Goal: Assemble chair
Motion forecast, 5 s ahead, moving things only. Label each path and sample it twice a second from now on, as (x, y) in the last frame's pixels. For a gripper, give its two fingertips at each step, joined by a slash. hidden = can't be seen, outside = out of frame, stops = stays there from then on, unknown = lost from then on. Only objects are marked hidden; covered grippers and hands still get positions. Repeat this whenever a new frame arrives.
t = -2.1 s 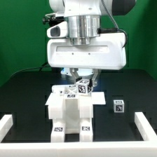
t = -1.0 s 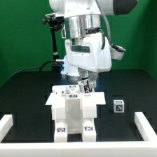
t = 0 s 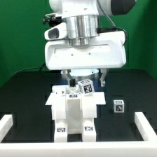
white cube nut with markers: (86, 87) (88, 88) (88, 88) (91, 88) (92, 88) (93, 88) (93, 88) (93, 88) (96, 88) (97, 88) (97, 88)
white chair assembly: (74, 112) (75, 112) (75, 112) (80, 112) (80, 112) (80, 112) (80, 112) (80, 112) (84, 112) stops
gripper: (74, 86)/(99, 86) (81, 86)/(96, 86) (84, 86)/(94, 86) (91, 86)/(95, 87) (82, 86)/(100, 88) (81, 88)/(105, 87) (83, 90)/(104, 89) (90, 89)/(100, 90) (99, 89)/(104, 91) (92, 88)/(107, 91) (84, 88)/(109, 87)

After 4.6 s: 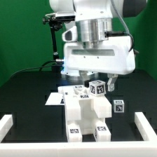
white cube nut with markers: (97, 88) (97, 88) (98, 88) (99, 89) (100, 88) stops
white chair assembly: (85, 112) (85, 112) (86, 112) (87, 112) (88, 112) (88, 112) stops
gripper: (87, 87)/(107, 89) (84, 88)/(109, 88) (88, 91)/(109, 89) (93, 90)/(105, 90) (98, 90)/(107, 91) (96, 89)/(111, 91) (86, 88)/(111, 86) (88, 88)/(113, 84) (95, 87)/(106, 86) (96, 86)/(106, 87) (99, 86)/(107, 88)

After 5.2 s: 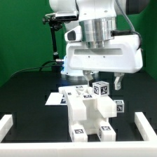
white cube nut with markers: (101, 89) (101, 89) (101, 89) (101, 89) (100, 89) (99, 89) (101, 89) (104, 87) (104, 87) (102, 89) (99, 91)
white chair assembly: (89, 112) (89, 112) (89, 112) (89, 112) (87, 113) (85, 114) (86, 114) (88, 111) (88, 111) (87, 112) (85, 113)
gripper: (96, 87)/(112, 89) (94, 89)/(120, 86) (91, 93)/(112, 89) (91, 93)/(108, 89) (95, 92)/(105, 90) (94, 91)/(104, 91) (97, 91)/(106, 92) (90, 91)/(112, 93) (83, 89)/(107, 90) (77, 94)/(102, 95) (76, 98)/(102, 99)

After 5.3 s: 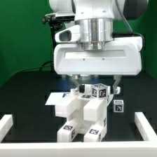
white cube nut with markers: (99, 91) (99, 91) (100, 91) (101, 91) (101, 92) (101, 92) (103, 92) (103, 92) (101, 92) (99, 93) (98, 93)
white chair assembly: (85, 113) (85, 113) (85, 113) (86, 113) (88, 113) stops
gripper: (85, 92)/(111, 93) (88, 88)/(114, 86) (90, 95)/(110, 92) (95, 94)/(106, 94) (97, 94)/(107, 95) (97, 94)/(107, 96) (92, 91)/(119, 91) (89, 94)/(114, 90) (92, 93)/(107, 91) (94, 93)/(106, 92) (95, 92)/(106, 93)

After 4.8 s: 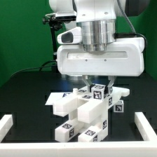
white chair assembly: (87, 113) (92, 112) (95, 111) stops
gripper: (94, 92)/(106, 93) (96, 92)/(104, 94) (97, 92)/(103, 94) (95, 83)/(110, 87) (99, 74)/(115, 77) (105, 66)/(122, 67) (109, 61)/(128, 62) (117, 65)/(140, 64) (118, 67)/(140, 65) (115, 77)/(136, 77) (113, 84)/(133, 84)

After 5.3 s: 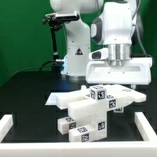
white cube nut with markers: (119, 106) (119, 106) (119, 106) (120, 107) (121, 107) hidden (108, 74) (89, 62) (91, 65) (84, 74) (83, 80)
gripper: (108, 97)/(129, 98) (112, 103)/(133, 104) (113, 106)/(133, 107) (118, 107)/(127, 107) (118, 107)/(127, 107) (116, 89)/(125, 89) (100, 77)/(109, 77) (85, 63)/(96, 62) (86, 65)/(97, 64) (79, 75)/(90, 75) (78, 81)/(89, 80)

